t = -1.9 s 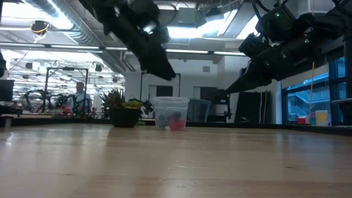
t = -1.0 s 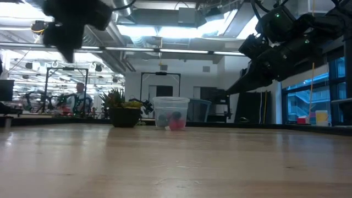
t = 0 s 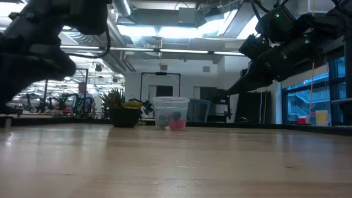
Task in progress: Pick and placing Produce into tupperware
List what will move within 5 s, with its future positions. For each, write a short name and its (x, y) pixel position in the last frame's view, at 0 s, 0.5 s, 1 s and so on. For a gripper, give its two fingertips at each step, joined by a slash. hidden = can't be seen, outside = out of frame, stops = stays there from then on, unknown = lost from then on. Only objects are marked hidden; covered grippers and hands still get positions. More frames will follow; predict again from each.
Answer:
small dark fruit: hidden hidden hidden hidden hidden (120, 76) (168, 69) (169, 82) (172, 94) (168, 98) (169, 98)
robot's left gripper: outside outside outside outside outside (152, 72)/(153, 61) (171, 74)/(174, 70) (167, 95)/(170, 93) (173, 97)/(177, 95) (169, 100)/(172, 99) (170, 99)/(174, 98)

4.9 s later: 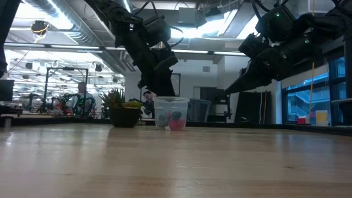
small dark fruit: (169, 98) (169, 98) (167, 116) stops
robot's left gripper: (170, 100)/(174, 98) (170, 99)/(174, 98) (171, 85)/(176, 82) (144, 49)/(146, 44) (119, 54)/(118, 48) (109, 68)/(110, 63) (101, 66)/(102, 61) (97, 65)/(100, 62) stops
robot's right gripper: (229, 91)/(226, 92) (229, 91)/(226, 93) (229, 91)/(226, 93) (231, 79)/(228, 80) (254, 57)/(252, 60) (263, 60)/(261, 63) (269, 59)/(267, 63) stops

